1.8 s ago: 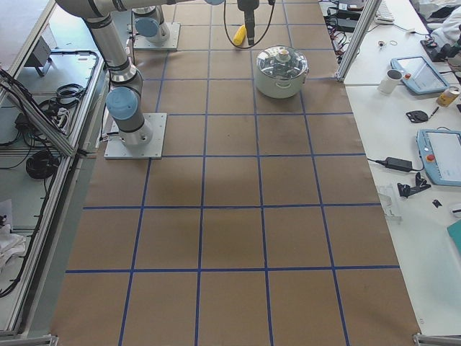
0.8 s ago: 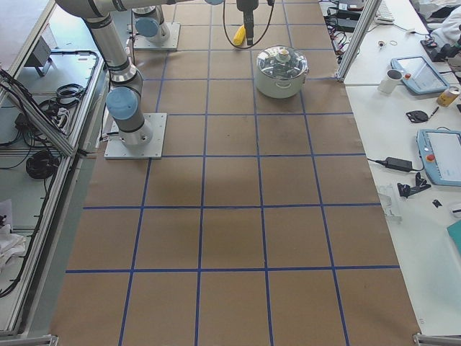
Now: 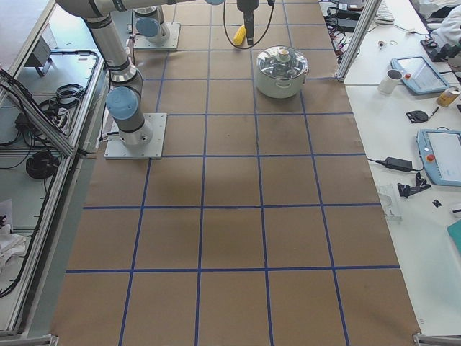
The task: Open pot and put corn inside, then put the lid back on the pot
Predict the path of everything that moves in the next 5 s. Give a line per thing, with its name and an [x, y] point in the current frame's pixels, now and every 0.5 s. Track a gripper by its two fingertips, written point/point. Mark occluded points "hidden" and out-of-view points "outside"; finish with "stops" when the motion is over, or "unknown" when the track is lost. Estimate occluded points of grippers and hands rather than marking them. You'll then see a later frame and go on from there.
glass pot lid: [282, 62] [282, 62] [282, 62] [282, 62] [282, 62] [282, 62] [282, 62] [282, 62] [282, 62] [279, 58] [272, 47]
robot's left gripper: outside outside/[251, 1] [239, 6]/[254, 9] [239, 18]/[254, 20] [236, 29]/[250, 31] [234, 34]/[248, 36] [234, 36]/[248, 38] [233, 38]/[247, 40] [232, 38]/[246, 41] [234, 39]/[244, 41] [237, 38]/[242, 39]
robot's right gripper: [250, 33]/[251, 46] [250, 33]/[251, 46] [250, 35]/[251, 48] [261, 37]/[262, 51] [280, 41]/[281, 54] [285, 49]/[287, 61] [286, 51]/[288, 62] [286, 51]/[287, 62] [286, 54]/[287, 61] [287, 50]/[288, 57] [281, 33]/[282, 40]

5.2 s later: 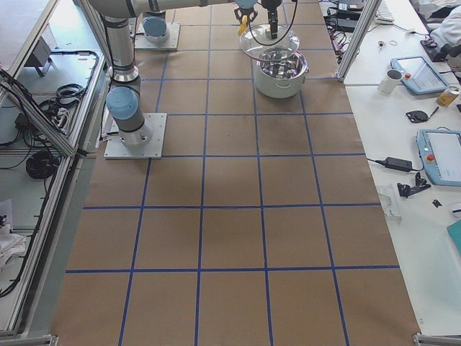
glass pot lid: [269, 43] [258, 46] [247, 50] [240, 52] stops
yellow corn cob: [243, 25] [259, 20] [275, 14] [287, 18] [291, 37] [292, 50] [288, 54] [283, 58] [282, 61] [280, 65] [279, 68]
robot's left gripper: [239, 32]/[244, 33] [252, 12]/[257, 12] [266, 9]/[272, 9] [285, 20]/[291, 19] [291, 40]/[297, 38] [287, 53]/[293, 51] [284, 53]/[290, 52] [278, 59]/[283, 57] [277, 62]/[283, 61] [276, 66]/[282, 65] [272, 66]/[284, 64]
robot's right gripper: [275, 32]/[275, 39] [247, 40]/[248, 47] stops

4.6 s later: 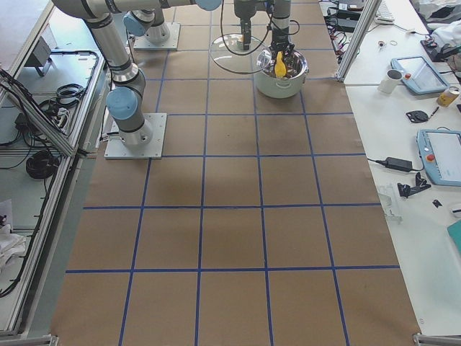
glass pot lid: [241, 53] [241, 53] [245, 53] [257, 51] [269, 50] [277, 51] [279, 55] [281, 59] stops
robot's left gripper: [276, 67]/[282, 66] [271, 65]/[285, 62] [268, 41]/[283, 39] [266, 8]/[285, 6] outside outside outside outside outside outside outside
robot's right gripper: [246, 43]/[247, 50] [246, 43]/[247, 50] [247, 42]/[247, 50] [250, 42]/[251, 49] [276, 40]/[277, 47] [282, 42]/[283, 48] [285, 48]/[286, 54] [286, 51]/[287, 58] stops

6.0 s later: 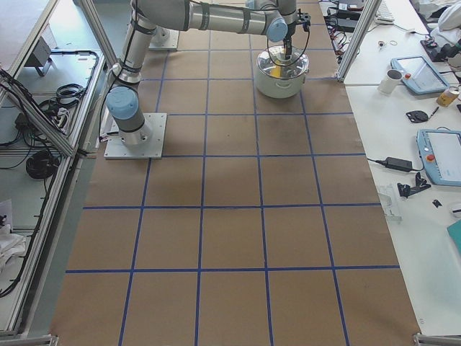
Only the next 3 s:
robot's right gripper: [286, 54]/[288, 60] [286, 55]/[287, 61] [285, 53]/[286, 60] [284, 54]/[285, 61] [283, 54]/[284, 62] [284, 50]/[285, 59] [277, 36]/[277, 50]

